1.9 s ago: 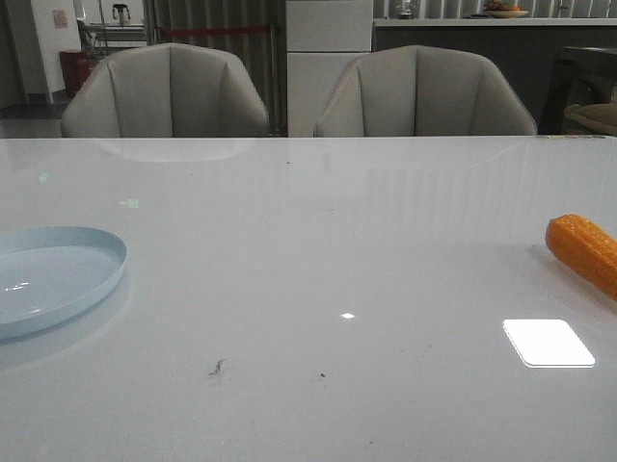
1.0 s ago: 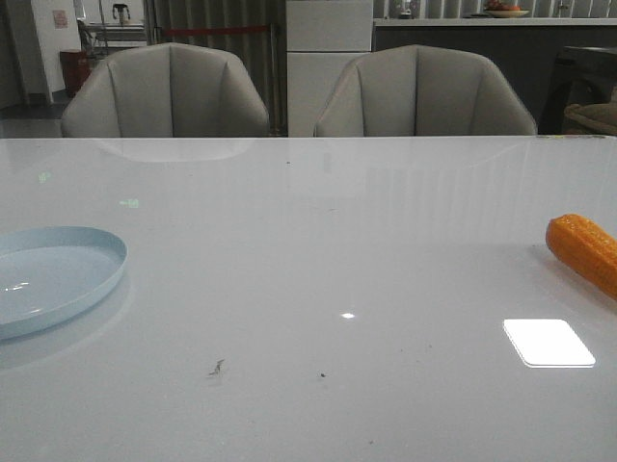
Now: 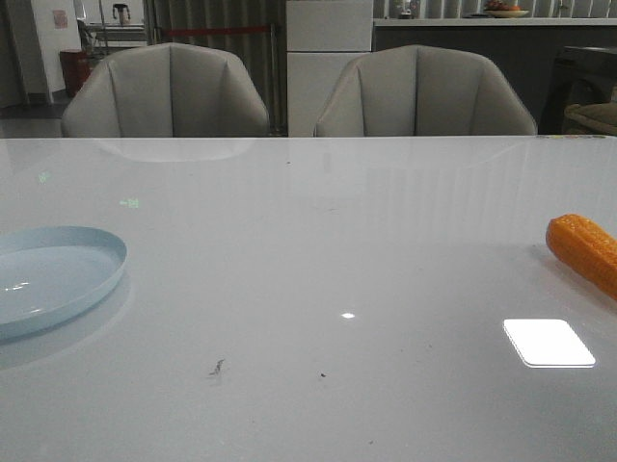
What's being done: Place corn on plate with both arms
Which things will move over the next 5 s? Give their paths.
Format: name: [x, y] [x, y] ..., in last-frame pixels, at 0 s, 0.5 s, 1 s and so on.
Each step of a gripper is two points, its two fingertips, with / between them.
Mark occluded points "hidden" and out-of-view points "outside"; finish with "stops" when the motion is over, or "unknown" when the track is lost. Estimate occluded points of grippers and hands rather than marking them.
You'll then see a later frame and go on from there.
light blue plate: [15, 282] [15, 282] [15, 282] [15, 282] [15, 282] [15, 282] [15, 282] [33, 241] [143, 223] [279, 221] [305, 241]
robot's left gripper: outside outside outside outside outside outside outside outside [49, 127]/[60, 123] [211, 185]/[222, 181] [219, 271]/[229, 270]

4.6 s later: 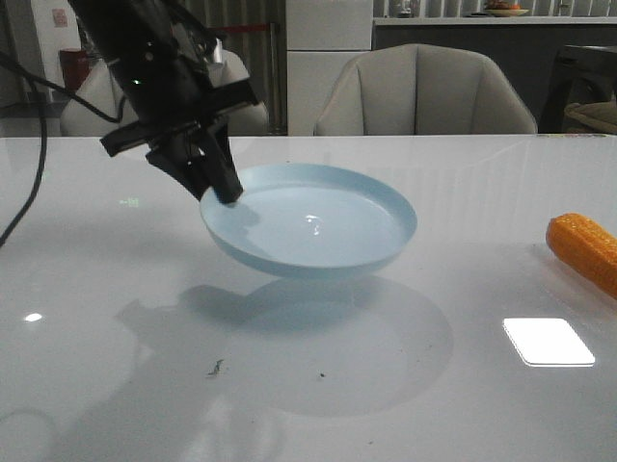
light blue plate: [308, 220] [304, 247] [299, 274] [297, 285] stops
robot's left gripper: [222, 214]/[233, 211] [218, 275]/[229, 273] [193, 276]/[237, 272] [188, 187]/[231, 190] outside outside outside outside outside outside outside
robot's right gripper: outside outside outside outside outside outside outside outside [596, 201]/outside [595, 264]/outside [595, 284]/outside

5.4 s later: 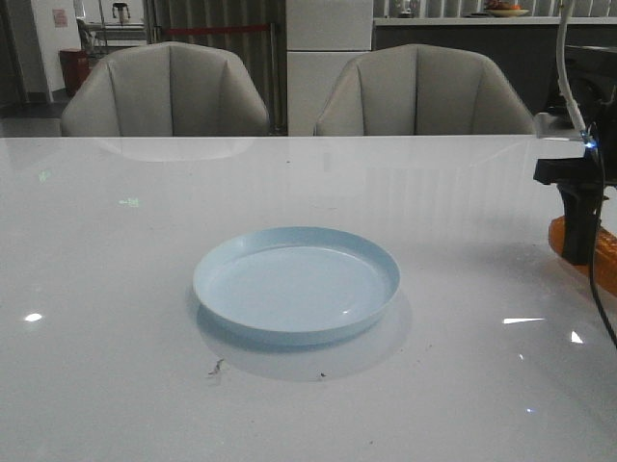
orange corn cob: [598, 257] [482, 235] [366, 213] [282, 230] [294, 259] [335, 251] [340, 252] stops
robot's right gripper: [589, 278]/outside [425, 113]/[465, 121] [276, 162]/[320, 169] [257, 205]/[315, 210] [264, 199]/[321, 203] outside outside outside outside stops

